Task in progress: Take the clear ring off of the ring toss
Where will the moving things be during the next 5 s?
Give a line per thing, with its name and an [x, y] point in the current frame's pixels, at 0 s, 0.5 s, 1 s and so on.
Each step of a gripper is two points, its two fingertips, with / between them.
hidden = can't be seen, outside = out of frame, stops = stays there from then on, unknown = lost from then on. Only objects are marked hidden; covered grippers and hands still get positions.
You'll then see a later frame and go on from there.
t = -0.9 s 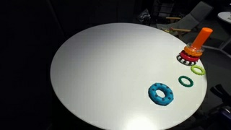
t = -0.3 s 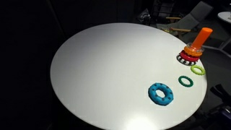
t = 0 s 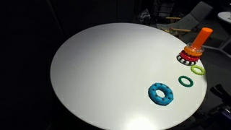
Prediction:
gripper: outside outside outside outside outside/[223, 39] [227, 44]/[212, 45] [216, 48]/[202, 49] [208, 48]/[195, 49] [205, 49]/[191, 50] [203, 51]/[189, 52] [201, 50]/[189, 50]

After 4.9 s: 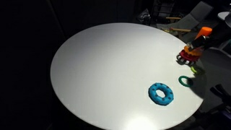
clear plastic ring: [195, 47] [196, 45] [198, 40] [201, 30] [200, 28] [197, 40] [193, 54] [189, 64] [185, 69] stops
gripper: [201, 50]/[189, 51] [202, 49]/[189, 49] [204, 43]/[192, 44] [207, 32]/[194, 32] [207, 29]/[193, 30] [205, 43]/[191, 45] [202, 56]/[188, 59] [199, 62]/[186, 65] [202, 63]/[188, 67] [209, 60]/[194, 65] [220, 49]/[204, 55]

